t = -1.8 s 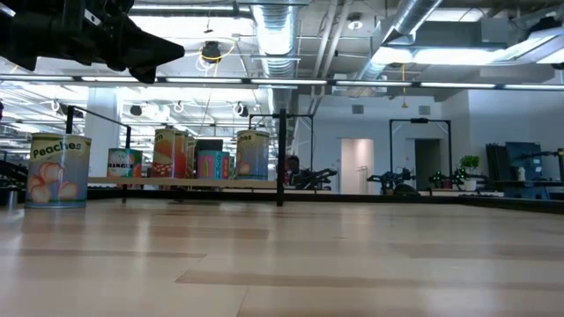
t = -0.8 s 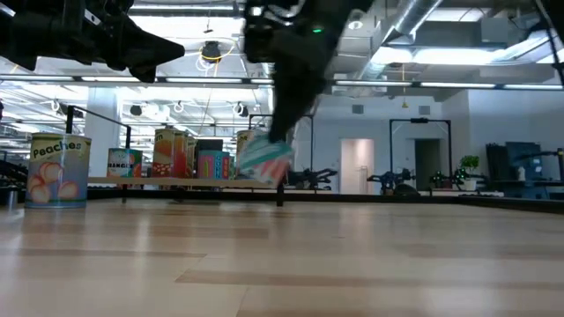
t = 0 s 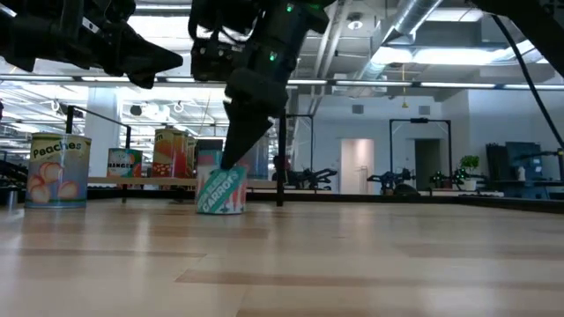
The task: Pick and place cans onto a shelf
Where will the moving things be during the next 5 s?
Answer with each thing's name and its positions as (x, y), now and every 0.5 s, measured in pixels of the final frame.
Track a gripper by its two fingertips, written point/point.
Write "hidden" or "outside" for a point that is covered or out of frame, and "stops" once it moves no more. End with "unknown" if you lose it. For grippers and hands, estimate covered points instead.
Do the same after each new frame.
sliced carrots can: (221, 190) (224, 190) (224, 190) (224, 190) (227, 190) (212, 115) (156, 63) (145, 110) (139, 143) (140, 150) (142, 150)
robot's left gripper: (182, 60)/(182, 60) (180, 63)/(180, 63) (203, 77)/(203, 77) (220, 124)/(218, 123) (221, 173)/(214, 177) (210, 114)/(210, 114) (162, 53)/(162, 53) (154, 101)/(155, 101) (151, 134)/(151, 134) (151, 142)/(152, 142) (153, 141)/(154, 142)
robot's right gripper: (225, 171)/(226, 169) (239, 94)/(239, 94) (291, 91)/(291, 91) (330, 86)/(330, 86) stops

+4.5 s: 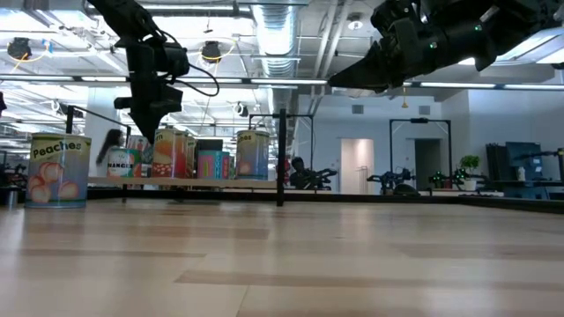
sliced carrots can: (140, 150) (142, 150) (143, 150) (143, 153) (143, 157) (144, 161) (146, 165) stops
robot's left gripper: (151, 142)/(152, 142) (153, 141)/(154, 142) (153, 141)/(153, 141) (150, 143)/(150, 143) (152, 149)/(152, 149) (148, 156)/(149, 156) (146, 155)/(148, 155) (149, 121)/(151, 121) (151, 63)/(151, 63) (122, 58)/(122, 58) (68, 98)/(67, 98)
robot's right gripper: (329, 82)/(329, 82) (329, 82)/(329, 82) (329, 82)/(329, 82) (329, 82)/(329, 82) (329, 82)/(329, 82) (329, 81)/(329, 81) (329, 81)/(329, 81) (329, 81)/(329, 81) (337, 64)/(337, 64) stops

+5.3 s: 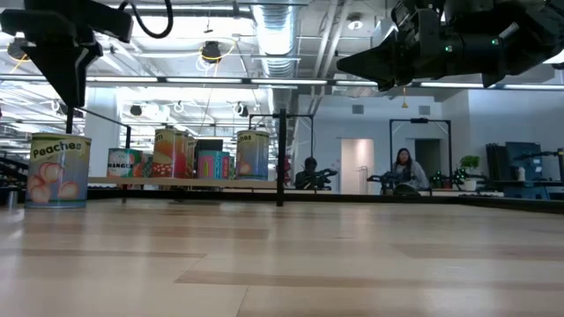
peaches can: (58, 170) (58, 170) (70, 172) (183, 92) (220, 115) (250, 136) (254, 148) (253, 156) stops
robot's left gripper: (81, 107)/(75, 108) (66, 136)/(61, 139) (70, 147)/(68, 147) (170, 57)/(170, 57) (242, 57)/(242, 57) (249, 116)/(249, 116) (259, 126)/(259, 126) (257, 138)/(257, 138) (256, 138)/(256, 138) (262, 136)/(262, 136) (253, 125)/(253, 126)

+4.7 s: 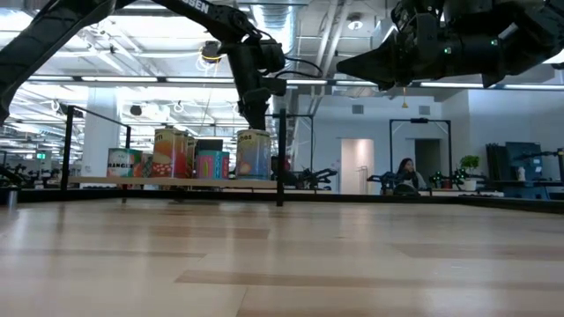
robot's left gripper: (262, 135)/(263, 135) (243, 106)/(243, 106) (220, 135)/(220, 135) (217, 159)/(217, 159) (223, 158)/(223, 158) (241, 108)/(241, 108) (224, 63)/(224, 63) (181, 53)/(181, 53) (153, 56)/(153, 56) (152, 78)/(152, 78) (154, 80)/(154, 80)
robot's right gripper: (337, 67)/(337, 67) (337, 67)/(337, 68) (337, 67)/(337, 68) (337, 67)/(337, 68) (337, 67)/(337, 68) (337, 67)/(337, 68) (340, 64)/(340, 64) (359, 68)/(359, 68) (393, 84)/(393, 84) (425, 93)/(425, 93) (431, 93)/(431, 93)

